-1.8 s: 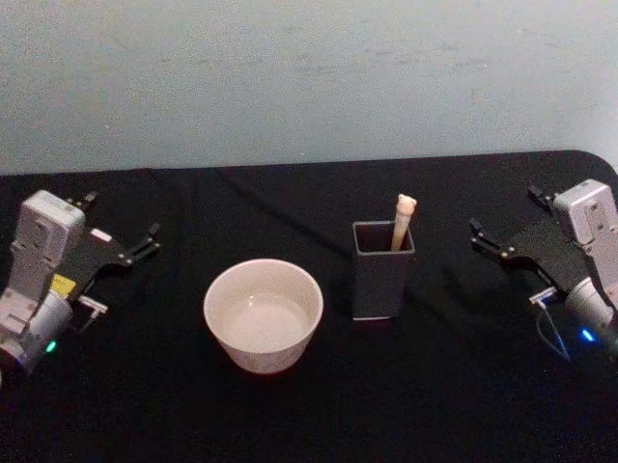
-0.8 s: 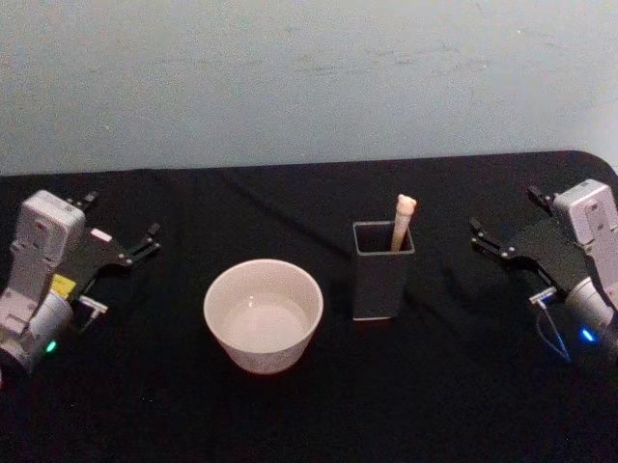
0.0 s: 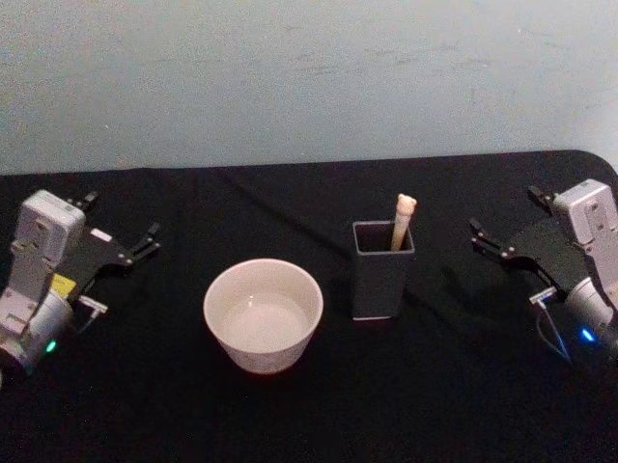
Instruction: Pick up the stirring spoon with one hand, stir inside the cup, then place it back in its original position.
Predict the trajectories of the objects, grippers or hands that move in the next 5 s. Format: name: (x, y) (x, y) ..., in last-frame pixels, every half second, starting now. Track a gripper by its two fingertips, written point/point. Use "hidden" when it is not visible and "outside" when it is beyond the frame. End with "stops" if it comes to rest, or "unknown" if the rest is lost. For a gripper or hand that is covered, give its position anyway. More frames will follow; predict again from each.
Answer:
metal spoon with cream handle: (395, 251) (395, 251) (395, 251) (395, 251) (395, 251) (395, 251) (395, 251) (394, 251) (395, 232) (396, 201) (398, 170)
robot's right gripper: (478, 224)/(533, 193) (478, 224)/(533, 193) (462, 228)/(515, 197) (426, 242)/(470, 211) (389, 230)/(432, 199) (380, 222)/(422, 193) (382, 220)/(420, 194) (392, 213)/(411, 200) (398, 211)/(408, 204) (399, 186)/(409, 179) (411, 130)/(422, 122)

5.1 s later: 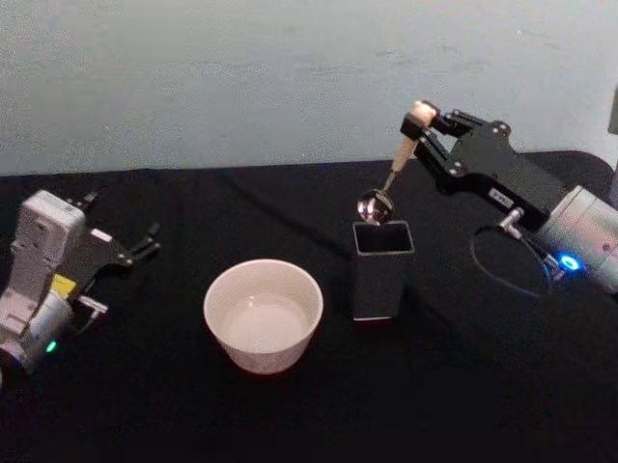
metal spoon with cream handle: (398, 164) (348, 165) (286, 226) (269, 262) (270, 268) (279, 272) (282, 287) (268, 300) (271, 284) (274, 269) (290, 280)
robot's right gripper: (411, 119)/(422, 111) (358, 121)/(368, 112) (287, 189)/(297, 178) (268, 229)/(277, 218) (264, 245)/(273, 234) (273, 238)/(282, 227) (288, 253)/(297, 242) (251, 270)/(259, 258) (258, 240)/(268, 229) (270, 237)/(280, 226) (289, 254)/(298, 243)

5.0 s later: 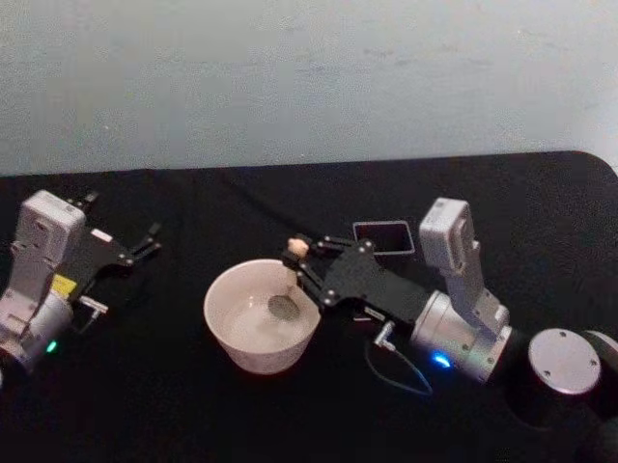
metal spoon with cream handle: (290, 280) (267, 306) (250, 280) (270, 269) (284, 272) (279, 294) (257, 273) (267, 273) (285, 277) (271, 286) (253, 281)
robot's right gripper: (289, 254)/(298, 243) (268, 277)/(276, 265) (250, 251)/(259, 239) (271, 234)/(280, 223) (294, 237)/(304, 227) (276, 276)/(285, 263) (248, 247)/(257, 235) (269, 231)/(279, 220) (288, 236)/(297, 225) (270, 277)/(279, 264) (249, 249)/(258, 237)

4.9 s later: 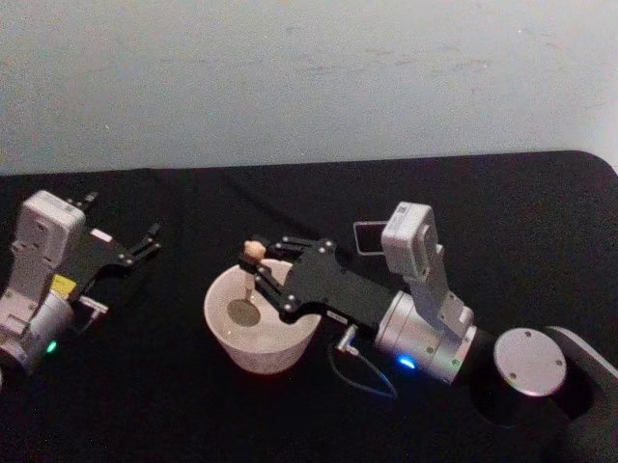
metal spoon with cream handle: (249, 285) (267, 268) (273, 254) (290, 208) (344, 160) (386, 167) (394, 183) (392, 205) (391, 231) (392, 243) (393, 253)
robot's right gripper: (246, 256)/(256, 244) (264, 242)/(273, 230) (270, 235)/(279, 224) (289, 179)/(299, 167) (354, 117)/(366, 106) (398, 135)/(411, 124) (404, 146)/(416, 136) (398, 169)/(409, 160) (395, 197)/(406, 189) (398, 209)/(409, 203) (397, 216)/(408, 210)

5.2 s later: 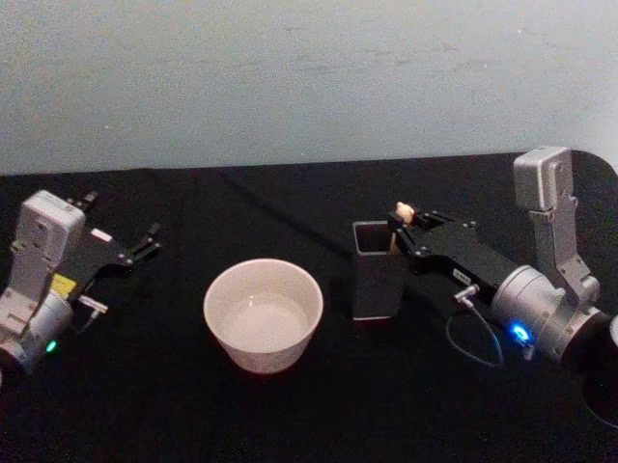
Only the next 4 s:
robot's right gripper: (396, 219)/(407, 213) (394, 222)/(405, 216) (387, 225)/(408, 214) (376, 230)/(419, 208) (386, 197)/(438, 171) (437, 183)/(496, 160) (426, 246)/(479, 220) stops

